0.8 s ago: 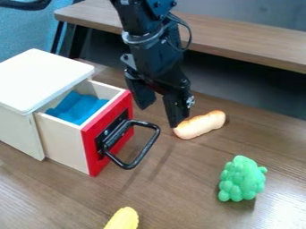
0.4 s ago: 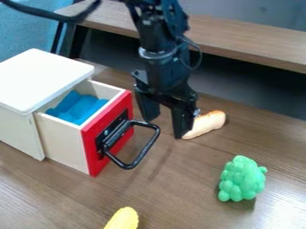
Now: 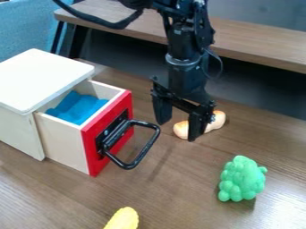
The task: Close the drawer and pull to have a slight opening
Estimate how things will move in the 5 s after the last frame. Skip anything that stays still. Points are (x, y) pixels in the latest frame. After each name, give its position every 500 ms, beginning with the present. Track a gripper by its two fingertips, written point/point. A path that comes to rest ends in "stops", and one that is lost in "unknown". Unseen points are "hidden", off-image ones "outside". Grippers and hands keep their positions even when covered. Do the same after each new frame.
wooden drawer with red front and black handle: (82, 123) (82, 123) (82, 123) (73, 120) (55, 114) (42, 110) (40, 109) (50, 113) (57, 115) stops
black robot gripper: (164, 122)/(193, 140) (149, 129)/(178, 145) (134, 136)/(163, 150) (116, 136)/(145, 149) (90, 133)/(119, 146) (67, 131)/(95, 145) (71, 133)/(99, 153) (110, 129)/(136, 151) (140, 124)/(165, 146) (154, 118)/(181, 140) (155, 120)/(183, 142)

